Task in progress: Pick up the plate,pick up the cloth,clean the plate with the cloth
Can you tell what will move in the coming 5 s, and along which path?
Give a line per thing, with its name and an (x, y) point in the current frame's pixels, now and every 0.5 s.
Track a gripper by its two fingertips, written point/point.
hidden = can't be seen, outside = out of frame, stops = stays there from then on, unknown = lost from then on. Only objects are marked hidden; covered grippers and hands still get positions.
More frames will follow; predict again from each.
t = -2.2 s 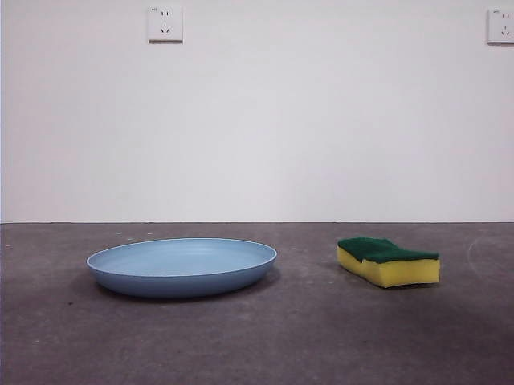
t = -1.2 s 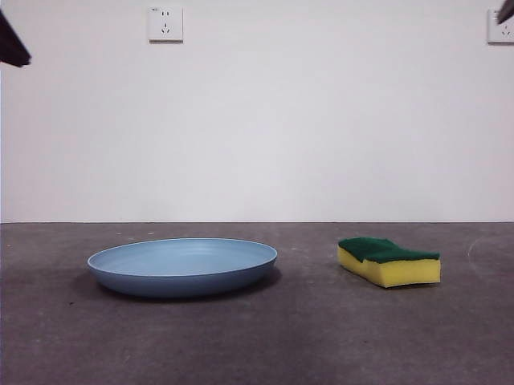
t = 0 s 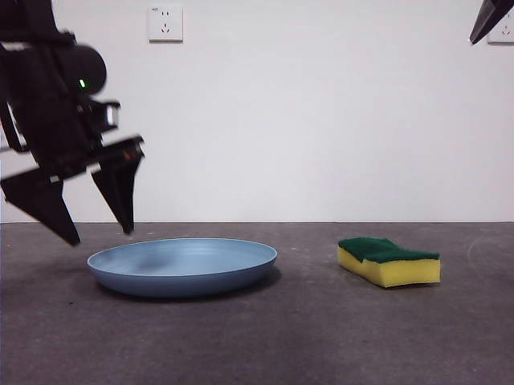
blue plate: (182, 267) (182, 267) (184, 254) (163, 124) (153, 116) (152, 125) (194, 136) (250, 132) (240, 138) (234, 134) (241, 132)
yellow and green sponge: (388, 262) (388, 262) (388, 262) (388, 262) (388, 262) (380, 218) (326, 117) (245, 94) (260, 131) (260, 120) (270, 121)
left gripper: (77, 244)/(129, 233) (95, 272)/(126, 270) (115, 236)/(122, 237) (93, 99)/(101, 100) (84, 90)/(92, 91) (84, 98)/(92, 99) (122, 115)/(130, 116) (171, 121)/(179, 119) (160, 124)/(168, 123) (155, 123)/(163, 122) (161, 121)/(169, 120)
right gripper: (471, 43)/(512, 72) (472, 43)/(512, 72) (456, 38)/(512, 68) (383, 96)/(453, 123) (350, 226)/(412, 225) (360, 223)/(401, 214) (319, 116)/(336, 113) (237, 93)/(253, 91) (253, 135)/(269, 129) (256, 127)/(271, 121) (265, 128)/(280, 121)

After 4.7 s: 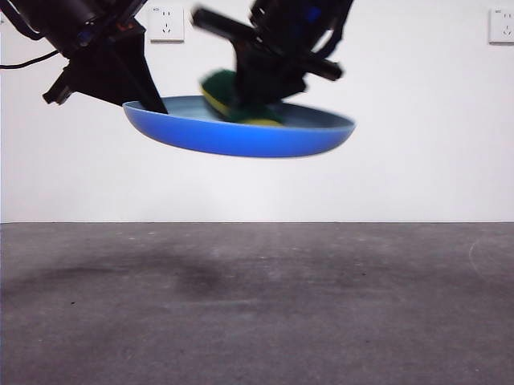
blue plate: (239, 126) (242, 135) (226, 151) (207, 209) (199, 256) (198, 265) stops
yellow and green sponge: (240, 103) (289, 132) (298, 112) hidden hidden hidden hidden (386, 162) (380, 254) (366, 263) (366, 263)
left gripper: (161, 120)/(169, 118) (161, 122)/(169, 121) (146, 131)/(154, 131) (135, 185)/(142, 186) (130, 245)/(139, 246) (112, 249)/(149, 253) (86, 143)/(144, 140) (70, 46)/(131, 36) outside outside (64, 23)/(77, 17)
right gripper: (236, 111)/(251, 105) (284, 139)/(298, 131) (293, 117)/(306, 110) outside outside outside outside (374, 169)/(396, 159) (361, 260)/(405, 253) (349, 214)/(409, 219) (384, 103)/(407, 105)

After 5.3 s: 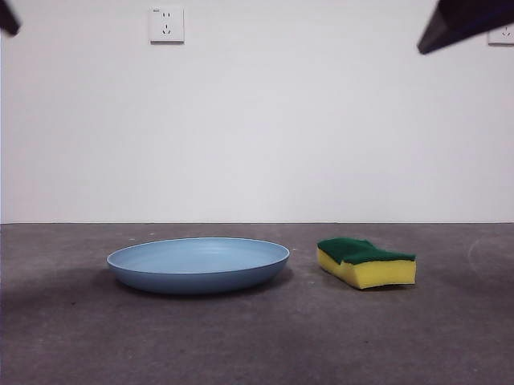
right gripper: (421, 51)/(429, 50) (455, 93)/(460, 99) (455, 93)/(460, 99) (455, 93)/(460, 99) (455, 93)/(460, 99) (455, 93)/(460, 99) outside outside outside outside outside

